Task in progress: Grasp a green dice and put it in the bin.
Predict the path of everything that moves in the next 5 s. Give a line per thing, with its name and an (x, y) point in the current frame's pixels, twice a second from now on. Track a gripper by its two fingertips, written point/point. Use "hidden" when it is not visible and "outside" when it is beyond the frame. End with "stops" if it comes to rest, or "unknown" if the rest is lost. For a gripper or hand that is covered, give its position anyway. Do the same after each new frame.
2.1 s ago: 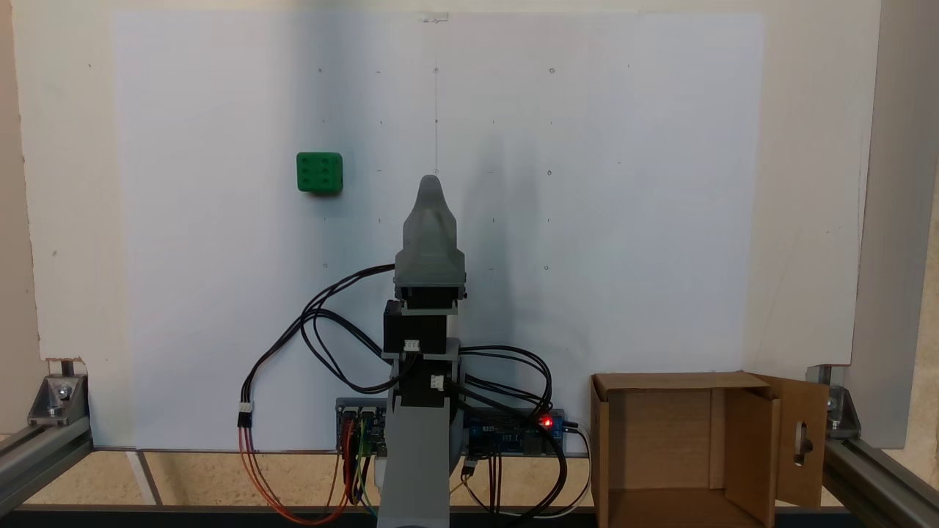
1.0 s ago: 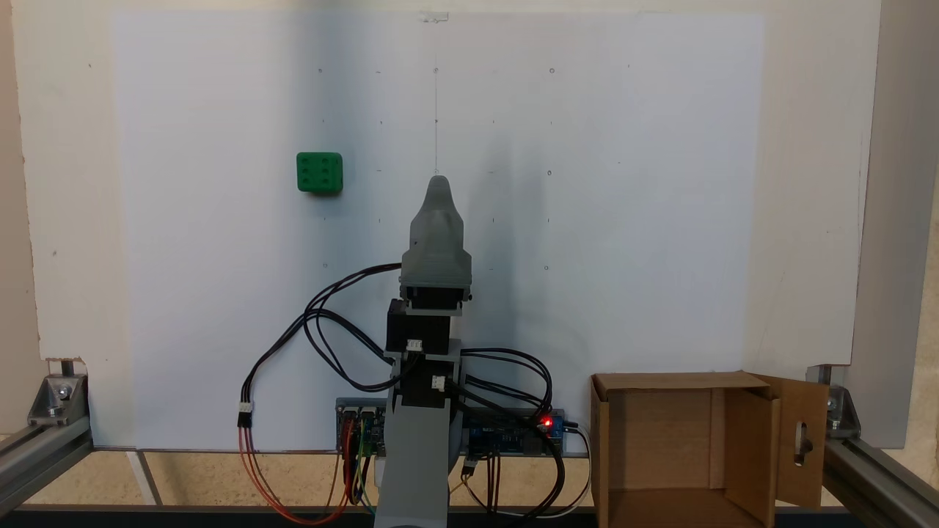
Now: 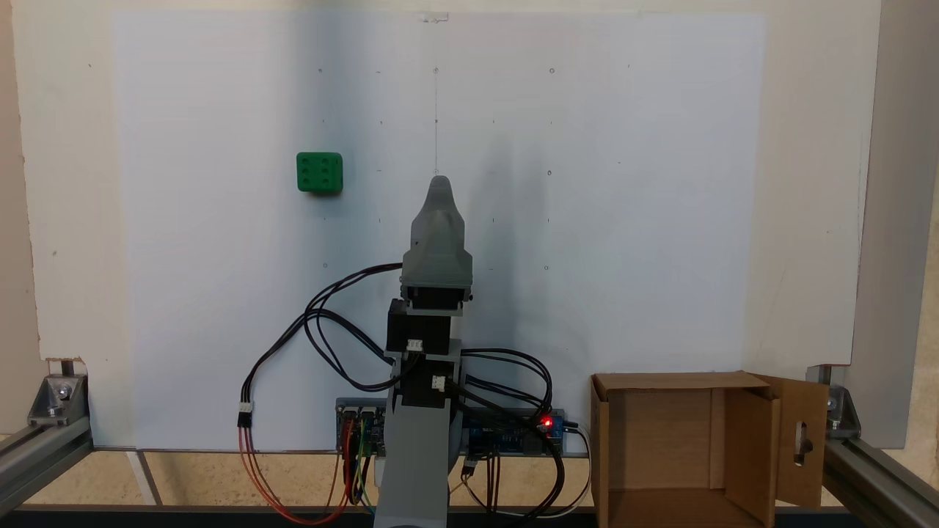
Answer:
gripper: (420, 265)/(423, 223) (423, 228)/(426, 201) (402, 123)/(407, 141) (354, 132)/(367, 179) (336, 161)/(341, 225) (277, 116)/(280, 183) (277, 110)/(277, 175) (266, 107)/(269, 169) (269, 104)/(271, 165) (286, 119)/(286, 178) (304, 121)/(301, 179)

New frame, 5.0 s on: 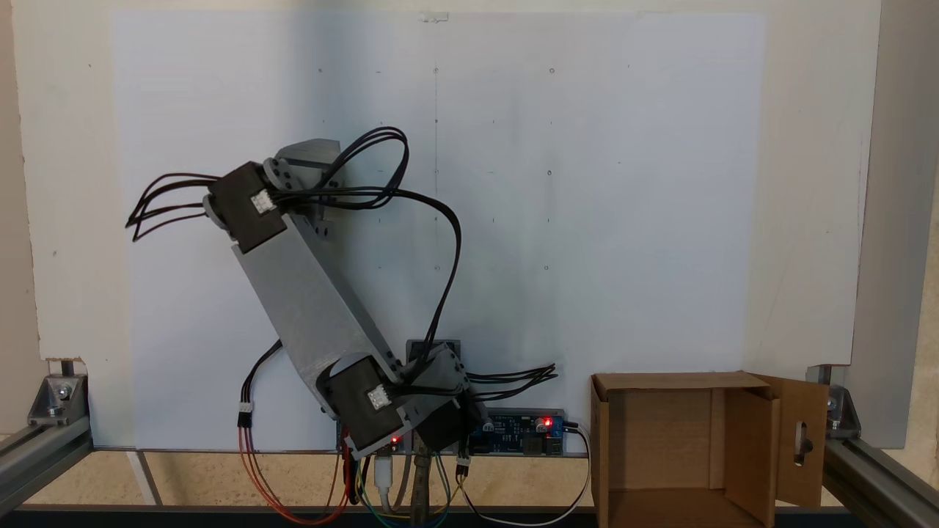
green dice: (320, 173) hidden hidden (320, 173) (320, 173) (319, 173) (318, 173) hidden (506, 237) (709, 389) (679, 449)
gripper: (304, 121)/(301, 179) (322, 108)/(315, 166) (314, 111)/(309, 169) (299, 121)/(299, 178) (295, 113)/(296, 169) (296, 114)/(297, 163) (301, 130)/(300, 158) (325, 133)/(321, 162) (534, 139)/(513, 160) (808, 368)/(773, 372) (759, 445)/(728, 451)

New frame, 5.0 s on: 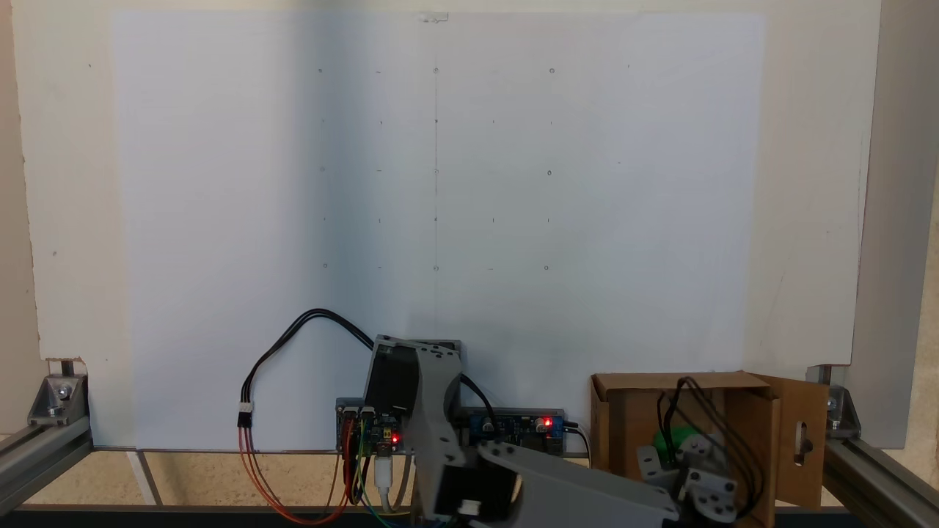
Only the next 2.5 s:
green dice: (679, 449) (688, 422) (679, 408) stops
gripper: (759, 445)/(728, 451) (815, 465)/(753, 468) (787, 198)/(721, 219) (378, 69)/(393, 120) (406, 119)/(415, 148) (432, 161)/(437, 169)

